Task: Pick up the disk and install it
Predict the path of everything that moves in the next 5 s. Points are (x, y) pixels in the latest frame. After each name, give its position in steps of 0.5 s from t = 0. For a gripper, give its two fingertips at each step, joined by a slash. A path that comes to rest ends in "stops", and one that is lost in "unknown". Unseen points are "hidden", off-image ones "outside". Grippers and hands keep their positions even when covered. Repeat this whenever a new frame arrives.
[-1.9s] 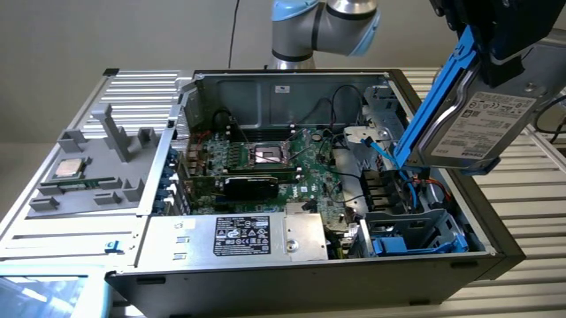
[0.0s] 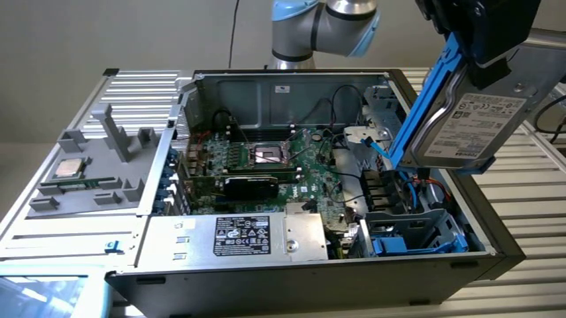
hard disk in blue caddy: (480, 103) (479, 106) (477, 108) (475, 111) (473, 114) (471, 118) (469, 121) (467, 124) (465, 126) (462, 131) (460, 135)
black robot gripper: (495, 81)/(486, 73) (492, 85)/(482, 77) (489, 88)/(479, 80) (486, 92)/(476, 84) (483, 96)/(473, 88) (480, 101)/(471, 93) (476, 106)/(467, 97) (474, 110)/(465, 101) (473, 114)/(463, 105) (469, 120)/(460, 111) (465, 126)/(456, 117)

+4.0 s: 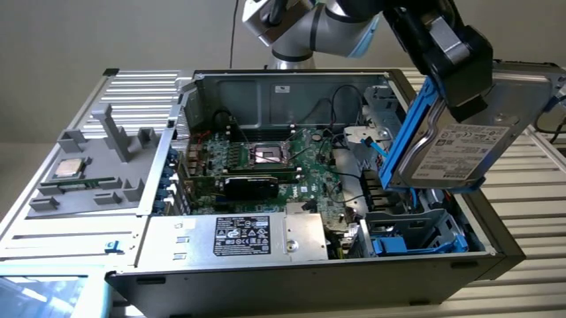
hard disk in blue caddy: (465, 126) (462, 131) (460, 135) (458, 138) (455, 141) (454, 142) (453, 144) (452, 146) (451, 148) (450, 151) (449, 155)
black robot gripper: (473, 114)/(463, 105) (469, 120)/(460, 111) (465, 126)/(456, 117) (462, 130)/(454, 122) (460, 135)/(451, 126) (457, 137)/(448, 128) (456, 139)/(447, 130) (456, 141)/(447, 132) (454, 143)/(446, 134) (453, 147)/(444, 138) (451, 152)/(442, 143)

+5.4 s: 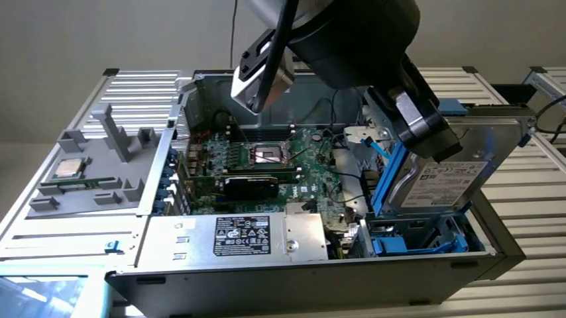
hard disk in blue caddy: (448, 158) (448, 161) (447, 163) (446, 166) (445, 168) (443, 170) (443, 173) (442, 175) stops
black robot gripper: (450, 155)/(441, 147) (450, 159)/(441, 150) (449, 162)/(440, 153) (448, 165)/(439, 156) (446, 168)/(437, 159) (445, 171)/(436, 162) (444, 174)/(436, 165) (444, 177)/(435, 168) (442, 180)/(434, 171) stops

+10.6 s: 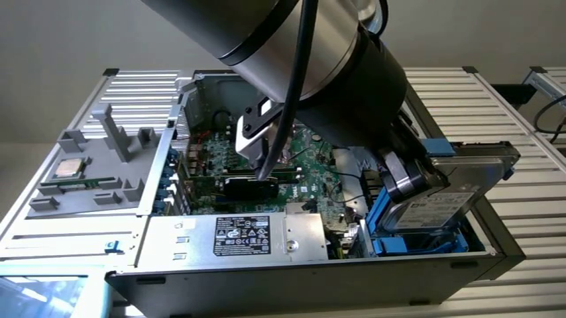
hard disk in blue caddy: (440, 185) (440, 185) (441, 185) (441, 185) (441, 185) (441, 185) (441, 185) (432, 197) (410, 226) (405, 232) (405, 232)

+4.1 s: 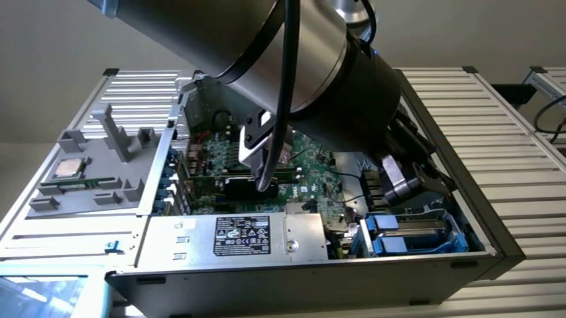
black robot gripper: (447, 193)/(430, 174) (448, 194)/(430, 174) (448, 194)/(430, 175) (448, 194)/(431, 175) (447, 193)/(429, 174) (442, 191)/(426, 171) (438, 188)/(422, 169) (433, 185)/(418, 167) (420, 187)/(406, 168) (410, 189)/(397, 169) (408, 187)/(396, 168)

